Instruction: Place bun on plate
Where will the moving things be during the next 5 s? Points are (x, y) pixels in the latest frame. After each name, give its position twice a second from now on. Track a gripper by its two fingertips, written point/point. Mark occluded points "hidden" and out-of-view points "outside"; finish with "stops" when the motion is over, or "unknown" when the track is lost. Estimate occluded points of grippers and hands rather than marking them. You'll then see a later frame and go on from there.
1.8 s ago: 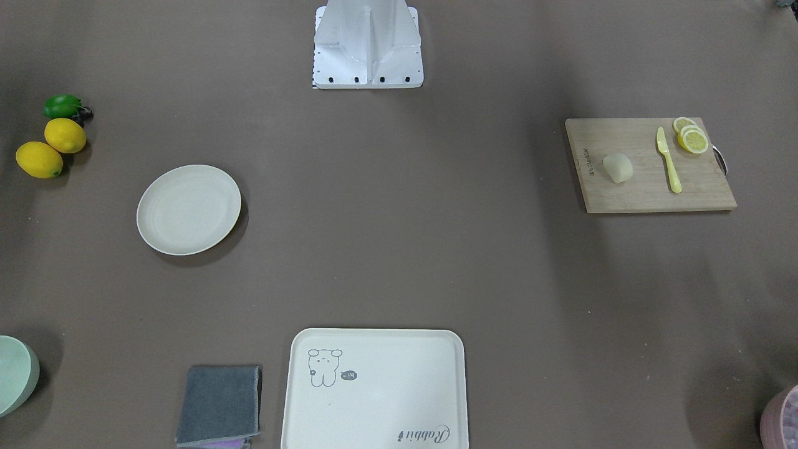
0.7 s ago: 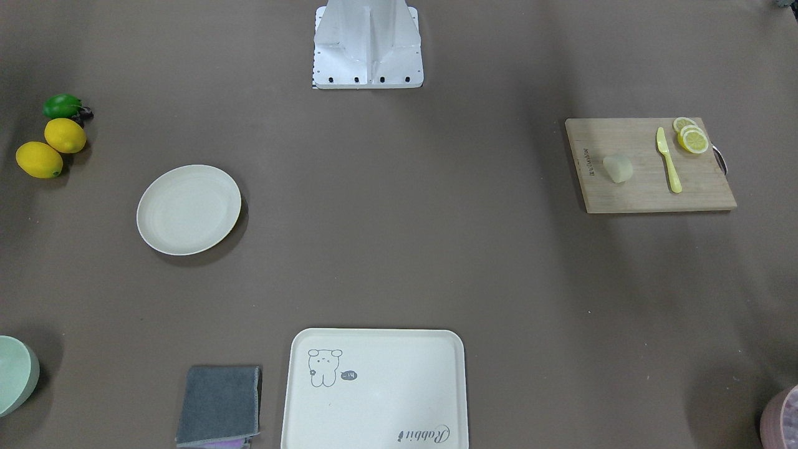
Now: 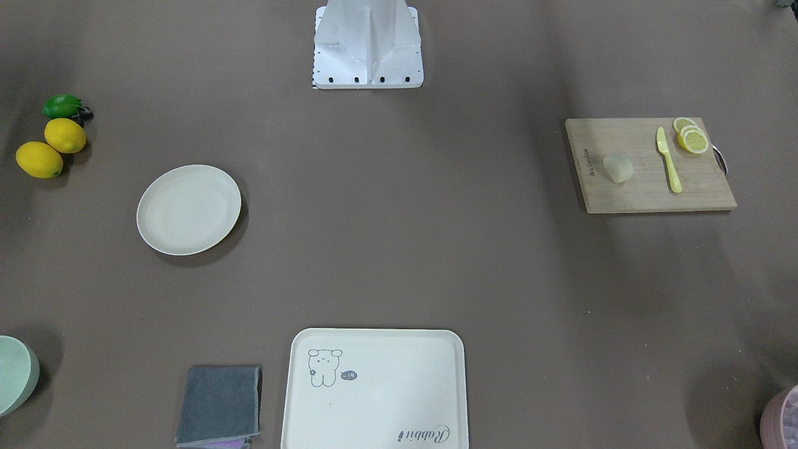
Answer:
round white plate: (188, 210) (188, 210) (188, 210) (188, 210) (188, 210) (188, 210) (187, 210) (186, 206) (200, 201) (261, 197) (343, 180)
robot's left gripper: outside outside outside outside outside outside outside outside outside outside outside/(770, 139)
robot's right gripper: outside outside outside outside outside (90, 213)/(49, 225) (156, 217)/(123, 225) (148, 223)/(133, 228) (152, 221)/(149, 222) (216, 213)/(214, 213) (303, 193)/(301, 194)

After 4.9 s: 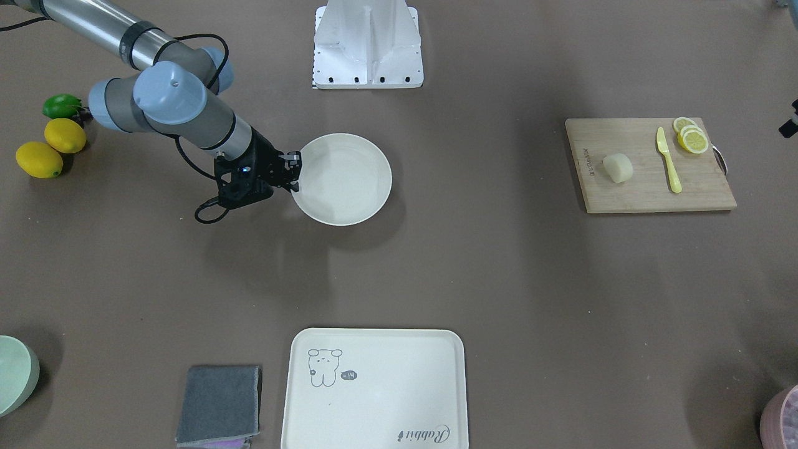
round white plate: (340, 180) (358, 181) (375, 183) (384, 183) stops
pale steamed bun: (618, 167) (618, 167) (618, 167) (618, 167) (618, 167) (618, 167) (617, 166) (603, 162) (548, 168) (482, 171) (399, 166)
robot's left gripper: outside/(786, 135) (729, 159)/(693, 160) (674, 163)/(641, 168) (645, 163)/(613, 171) (637, 163)/(606, 171) (631, 165)/(605, 173) (620, 166)/(604, 170) (602, 158)/(595, 160) (558, 168)/(549, 170) (459, 172)/(447, 175) (399, 166)/(388, 170)
robot's right gripper: (296, 194)/(294, 195) (334, 195)/(332, 196) (343, 196)/(341, 196) (349, 192)/(347, 193) (359, 189)/(341, 194) (368, 183)/(329, 193) (369, 182)/(330, 193) (370, 181)/(331, 192) (350, 194)/(310, 205) (278, 221)/(236, 233) (205, 233)/(162, 248)

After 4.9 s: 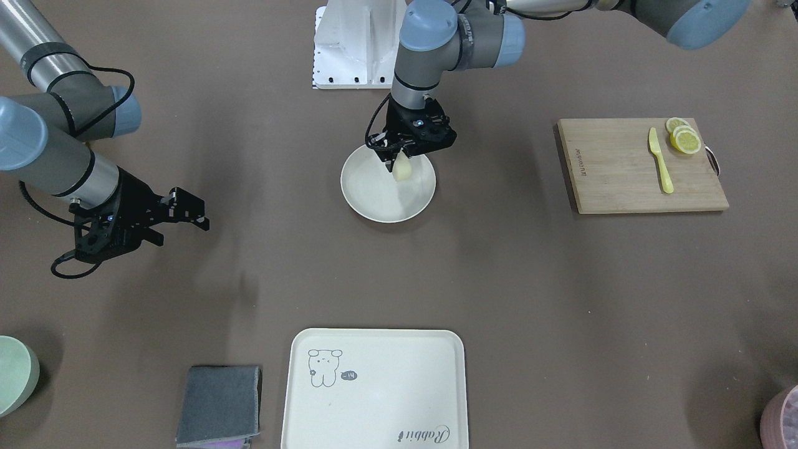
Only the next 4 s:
robot's left gripper: (404, 167)/(393, 170) (392, 167)/(378, 171) (396, 168)/(376, 173) (437, 167)/(399, 175) (553, 181)/(507, 182) (728, 182)/(676, 175) outside/(778, 151) outside outside
robot's right gripper: (212, 233)/(169, 247) (187, 232)/(144, 247) (182, 222)/(139, 238) (171, 217)/(128, 232) (92, 223)/(44, 240) outside outside outside outside

